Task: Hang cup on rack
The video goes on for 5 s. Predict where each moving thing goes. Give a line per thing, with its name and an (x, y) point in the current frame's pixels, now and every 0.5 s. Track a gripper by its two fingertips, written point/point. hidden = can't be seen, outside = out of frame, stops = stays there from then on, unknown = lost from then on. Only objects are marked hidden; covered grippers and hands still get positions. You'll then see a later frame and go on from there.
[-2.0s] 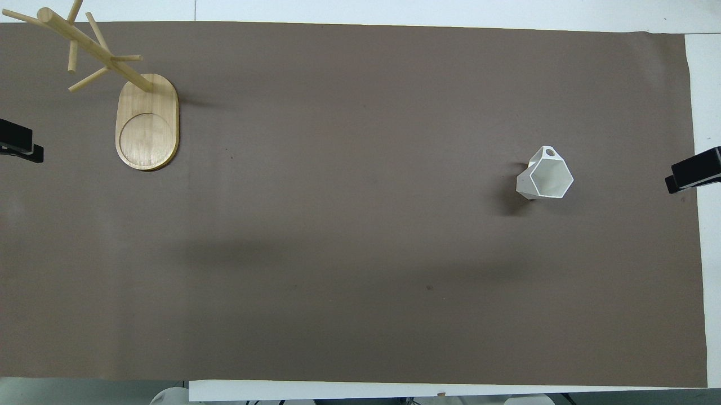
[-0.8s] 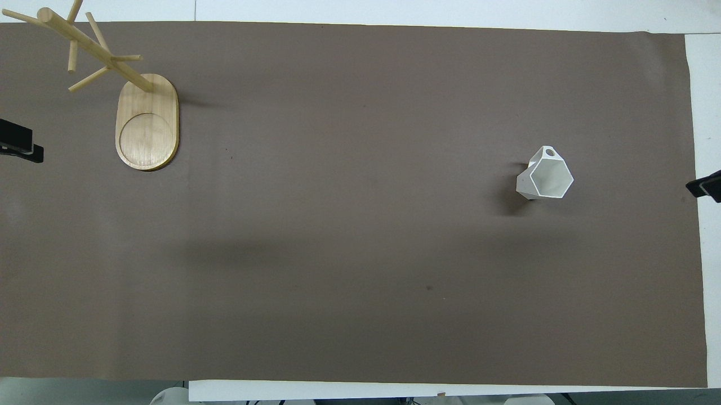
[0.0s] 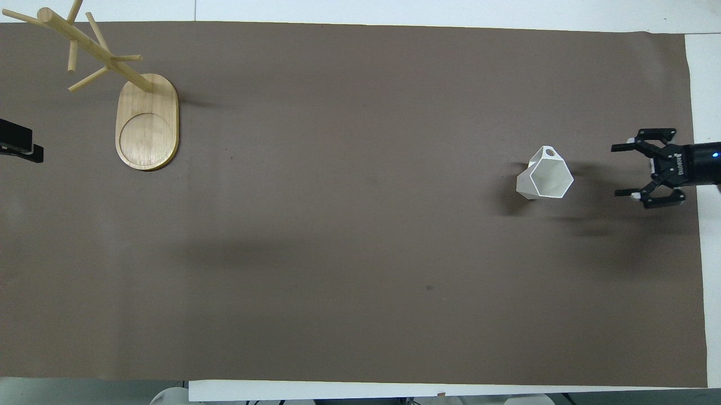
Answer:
white hexagonal cup: (545, 174) (545, 174) (545, 174) (545, 174) (544, 175) (541, 175) (515, 171) (428, 140) (366, 132) (342, 131) (338, 132)
robot's left gripper: (34, 155)/outside (34, 155)/outside (34, 155)/outside (34, 155)/outside (34, 155)/outside (34, 155)/outside (37, 155)/outside (109, 151)/(44, 159) (236, 134)/(179, 158) (319, 127)/(272, 155) (327, 147)/(295, 164)
robot's right gripper: (616, 148)/(620, 189) (572, 170)/(575, 210) (549, 164)/(550, 204) (545, 162)/(546, 202) (537, 163)/(537, 203) (528, 166)/(530, 206) (504, 165)/(507, 198) (407, 130)/(408, 166) (352, 122)/(349, 161) (333, 125)/(328, 165) (335, 124)/(329, 163)

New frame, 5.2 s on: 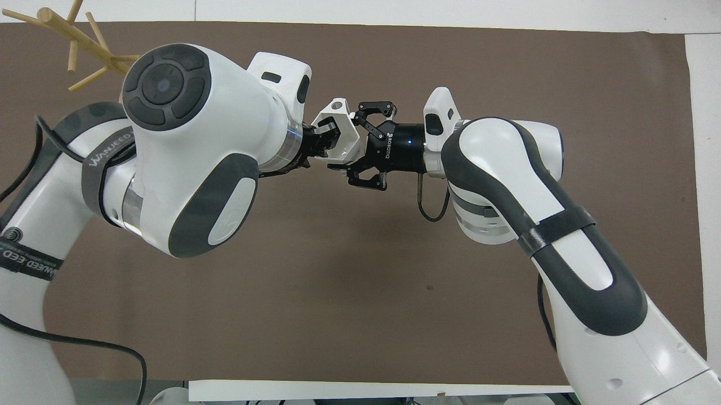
white hexagonal cup: (337, 133) (336, 133) (330, 129) (302, 109) (206, 51) (173, 54) (166, 71) (166, 76) (150, 78) (143, 78) (141, 77)
robot's left gripper: (321, 151)/(304, 161) (315, 151)/(314, 152) (311, 146)/(309, 147) (282, 126)/(281, 127) (181, 71)/(180, 72) (156, 78)/(154, 79) (156, 95)/(155, 96) (158, 97)/(157, 98) (140, 99)/(140, 100) (137, 97)/(133, 102) (155, 105)/(136, 132)
robot's right gripper: (334, 124)/(329, 164) (338, 121)/(331, 167) (408, 109)/(404, 157) (551, 120)/(547, 165) (666, 122)/(641, 166) outside/(677, 177) outside/(673, 180) outside/(664, 188) stops

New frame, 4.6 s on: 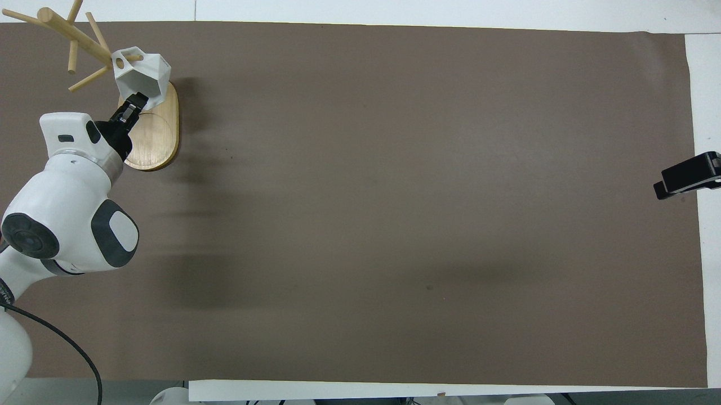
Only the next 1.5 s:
robot's left gripper: (139, 96)/(133, 105) (154, 106)/(133, 136) (128, 136)/(90, 164) (64, 160)/(2, 167)

